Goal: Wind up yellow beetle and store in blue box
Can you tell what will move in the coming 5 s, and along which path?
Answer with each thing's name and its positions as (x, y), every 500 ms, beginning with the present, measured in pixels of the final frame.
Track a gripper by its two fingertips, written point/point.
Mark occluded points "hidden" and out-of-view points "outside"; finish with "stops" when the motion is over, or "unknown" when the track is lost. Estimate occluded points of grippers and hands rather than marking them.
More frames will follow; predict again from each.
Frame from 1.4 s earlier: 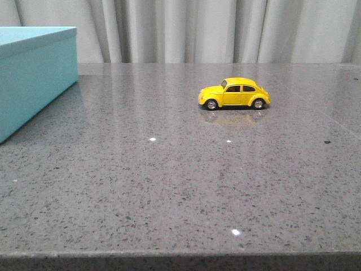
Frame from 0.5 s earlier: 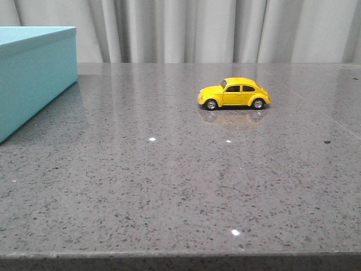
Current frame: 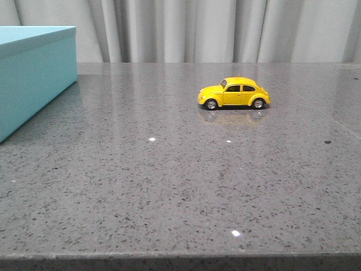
yellow toy beetle car: (235, 94) (235, 94) (235, 94) (235, 94) (235, 94) (235, 94) (235, 94) (230, 94) (246, 93) (277, 93) (303, 94)
robot's right gripper: outside outside outside outside outside (235, 7)/(275, 13) (210, 55)/(247, 59) (209, 76)/(240, 79) (224, 74)/(253, 78) (250, 78)/(279, 78) (298, 62)/(332, 60)

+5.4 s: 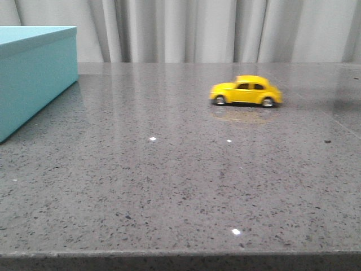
yellow toy beetle car: (246, 91) (94, 84) (96, 84) (98, 84) (99, 84) (99, 84) (99, 84) (99, 84) (99, 84) (99, 80) (102, 58)
robot's left gripper: outside outside outside outside outside (93, 47)/(100, 64) (93, 52)/(98, 68) (93, 57)/(97, 73) (93, 58)/(97, 70) (92, 58)/(94, 66) (91, 10)/(96, 18)

